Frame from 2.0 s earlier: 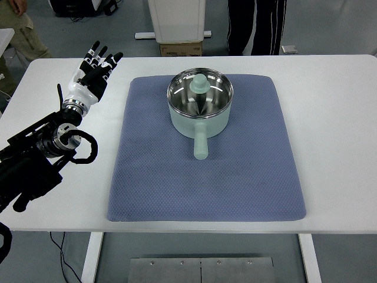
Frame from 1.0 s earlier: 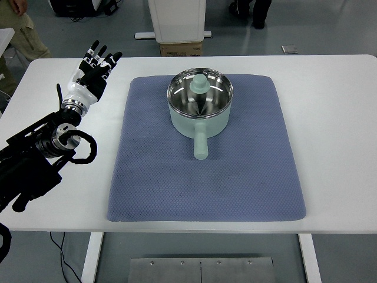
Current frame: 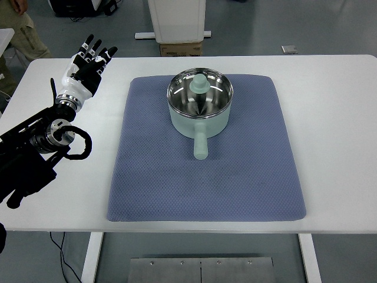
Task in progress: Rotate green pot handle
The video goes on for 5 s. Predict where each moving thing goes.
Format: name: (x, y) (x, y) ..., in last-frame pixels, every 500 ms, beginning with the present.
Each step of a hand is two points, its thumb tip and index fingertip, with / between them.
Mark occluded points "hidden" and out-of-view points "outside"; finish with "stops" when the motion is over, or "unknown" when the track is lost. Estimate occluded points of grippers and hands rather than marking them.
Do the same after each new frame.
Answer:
black and white robot hand: (115, 49)/(92, 35) (113, 45)/(88, 32) (106, 30)/(82, 14) (112, 17)/(89, 0) (122, 7)/(101, 0) (137, 1)/(117, 0) (151, 0)/(138, 0) (169, 3)/(167, 0) (183, 16)/(191, 0) (198, 33)/(215, 0) (210, 60)/(238, 0)

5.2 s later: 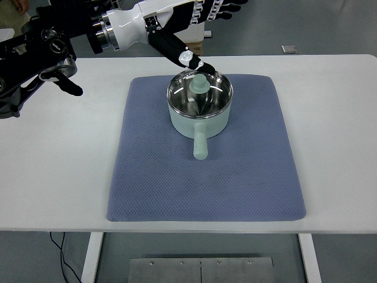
black and white robot hand: (214, 72)/(247, 0) (220, 99)/(266, 24) (219, 126)/(272, 62) (214, 143)/(269, 89) (206, 157)/(261, 111) (201, 163)/(254, 120) (198, 169)/(250, 128) (196, 177)/(248, 139) (192, 185)/(244, 150) (186, 186)/(238, 153) (181, 183)/(234, 152)

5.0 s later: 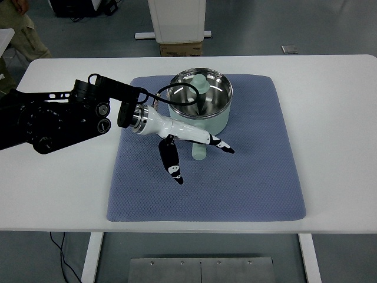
green pot with glass lid: (200, 107) (199, 107) (197, 107) (196, 106) (195, 105) (194, 103) (194, 103) (193, 103) (192, 103) (190, 101) (189, 100)
black and white robot hand: (181, 183)/(234, 152) (175, 180)/(228, 152) (169, 178)/(222, 150) (163, 174)/(215, 148) (158, 167)/(209, 143) (155, 163)/(205, 141) (152, 164)/(204, 146) (141, 166)/(195, 150) (133, 164)/(187, 151) (123, 154)/(176, 143) (117, 147)/(169, 137)

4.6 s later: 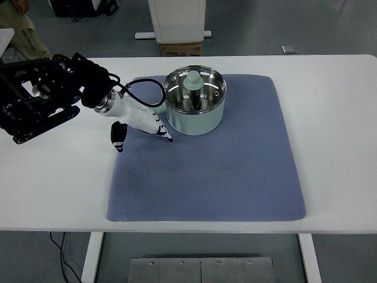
black and white robot hand: (120, 151)/(173, 141) (116, 146)/(167, 135) (113, 142)/(164, 131) (120, 147)/(172, 137) (136, 156)/(191, 146) (155, 149)/(214, 134) (185, 119)/(247, 82) (202, 75)/(249, 5) (188, 23)/(203, 0) (149, 0)/(134, 0) (118, 5)/(95, 0)

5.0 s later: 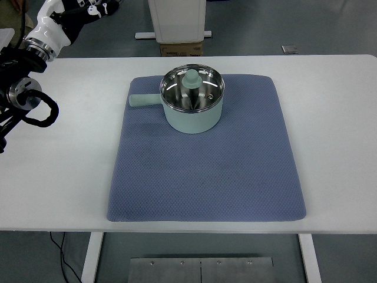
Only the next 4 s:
black and white robot hand: (118, 4)/(95, 0) (117, 24)/(92, 0) (124, 42)/(96, 16) (125, 47)/(95, 25) (123, 52)/(93, 35) (127, 54)/(98, 40) (127, 53)/(98, 39) (127, 54)/(98, 40) (128, 57)/(99, 41)

